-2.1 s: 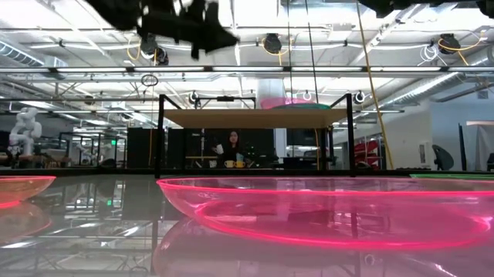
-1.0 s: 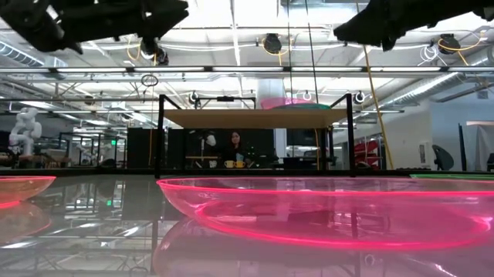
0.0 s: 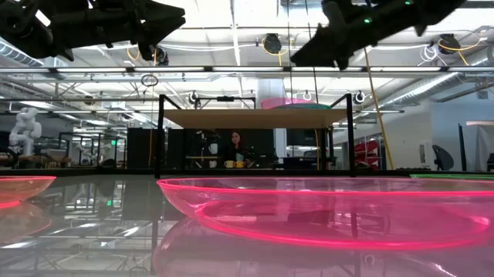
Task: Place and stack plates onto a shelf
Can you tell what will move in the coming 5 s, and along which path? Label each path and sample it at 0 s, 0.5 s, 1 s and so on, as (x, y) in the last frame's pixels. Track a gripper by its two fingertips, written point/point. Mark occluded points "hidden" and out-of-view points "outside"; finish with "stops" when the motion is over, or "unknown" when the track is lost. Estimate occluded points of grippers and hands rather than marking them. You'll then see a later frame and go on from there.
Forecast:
translucent pink plate: (289, 106) (289, 106) (295, 107) (299, 109) stops
robot's left gripper: (186, 19)/(185, 11) (186, 19)/(185, 11) (187, 21)/(186, 13) (186, 19)/(185, 11) (182, 0)/outside outside (185, 7)/outside (185, 10)/(182, 1) (183, 2)/outside outside outside
robot's right gripper: (292, 60)/(295, 65) (281, 90)/(285, 92) (296, 112)/(299, 113) (304, 64)/(306, 68) (329, 66)/(327, 71) (357, 70)/(352, 79) (427, 65)/(408, 83) outside outside outside outside

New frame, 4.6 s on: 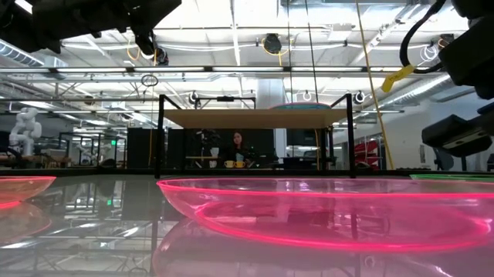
translucent orange plate: hidden hidden (337, 28) (299, 52) (261, 75) (231, 94) (233, 101) (234, 107) stops
robot's left gripper: outside outside outside outside outside outside (168, 6)/outside (169, 9)/(167, 2) (187, 36)/(186, 31) (270, 62)/(268, 64) (230, 99)/(220, 90)
robot's right gripper: outside outside (315, 16)/(315, 16) (287, 53)/(287, 53) (252, 82)/(252, 82) (253, 94)/(253, 94) (253, 96)/(254, 96) (253, 91)/(255, 93) (275, 35)/(275, 38) (332, 22)/(331, 25) (341, 45)/(340, 48)

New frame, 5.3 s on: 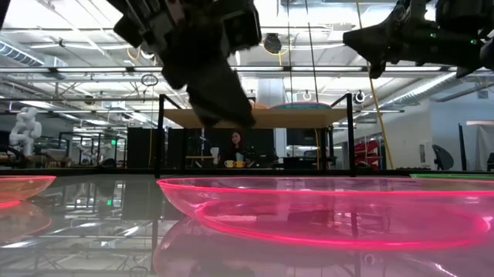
translucent pink plate: (340, 209) (344, 211) (348, 213) (351, 215) (308, 158) (277, 58) (253, 52) (243, 74) (236, 92) (230, 107) (230, 107)
robot's left gripper: (249, 124)/(244, 111) (234, 175)/(231, 162) (233, 177)/(229, 163) (239, 190)/(238, 177) (246, 181)/(246, 180) (252, 69)/(252, 69) (227, 55)/(227, 55) (217, 78)/(217, 78) (214, 90)/(215, 89) (214, 80)/(217, 76) outside
robot's right gripper: (342, 37)/(341, 41) (342, 38)/(341, 41) (342, 38)/(341, 42) (342, 40)/(341, 43) (342, 41)/(340, 44) (341, 42)/(340, 45) (341, 41)/(340, 45) (339, 47)/(338, 50) (338, 49)/(337, 52) (338, 49)/(337, 52) (338, 60)/(337, 63)

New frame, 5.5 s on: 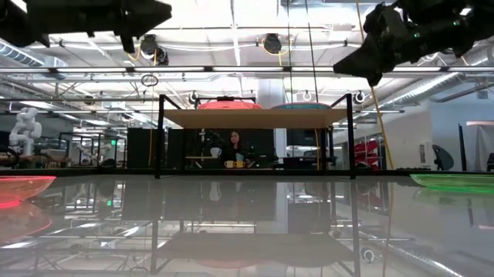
translucent green plate: (465, 182) (465, 182) (465, 182) (465, 182) (465, 182) (464, 181) (451, 183) (376, 143) (289, 80) (250, 50) (234, 81)
robot's left gripper: (172, 13)/(172, 7) (173, 19)/(173, 13) (174, 22)/(174, 16) (174, 26)/(175, 20) stops
robot's right gripper: (334, 68)/(333, 71) (346, 77)/(345, 79) (430, 137)/(425, 138) (427, 155)/(417, 156) (422, 170)/(413, 170) (427, 181)/(418, 181) (421, 181)/(421, 181) (370, 139)/(370, 139) (286, 62)/(286, 62) (274, 43)/(274, 43) (247, 82)/(247, 82)

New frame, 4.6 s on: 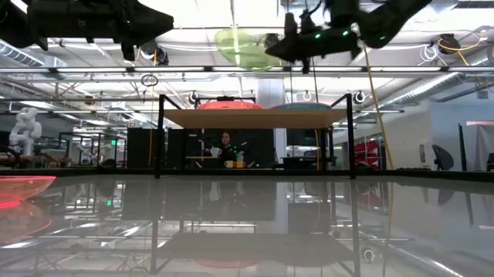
translucent green plate: (248, 50) (230, 89) (231, 105) stops
robot's left gripper: (174, 25)/(175, 19) (175, 29)/(175, 23) (175, 29)/(175, 23) (175, 48)/(175, 43) (172, 67)/(173, 63) (190, 92)/(189, 87) (120, 129)/(114, 121) (38, 164)/(23, 154) (30, 192)/(14, 184) (28, 179)/(4, 165) (40, 194)/outside
robot's right gripper: (267, 51)/(267, 51) (247, 88)/(247, 88) (247, 93)/(249, 96) (253, 30)/(253, 35) (290, 25)/(289, 29) (298, 36)/(298, 40) (298, 38)/(298, 42) (299, 39)/(298, 43) (300, 33)/(299, 38) stops

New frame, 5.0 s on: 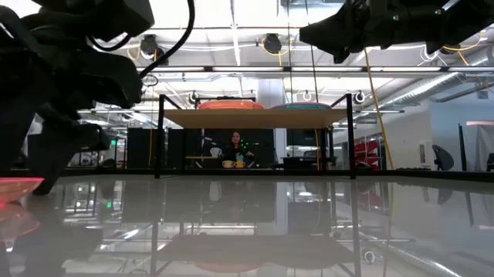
translucent orange plate: (5, 190) (20, 174) (63, 147) (218, 77) (236, 76) (233, 91) (234, 104) stops
robot's left gripper: (40, 194)/outside (33, 193)/(12, 187) (110, 120)/(109, 120) (232, 49)/(232, 49) (213, 79)/(213, 79) (216, 91)/(217, 91) (213, 98)/(218, 95) (205, 43)/(208, 39) (184, 0)/outside (135, 13)/(133, 8) (130, 61)/(128, 57)
robot's right gripper: (301, 33)/(299, 38) (301, 35)/(299, 40) (308, 6)/(306, 12) outside outside outside outside/(318, 3) (335, 27)/(333, 32) (358, 46)/(357, 50) (368, 49)/(367, 52) (371, 70)/(369, 71)

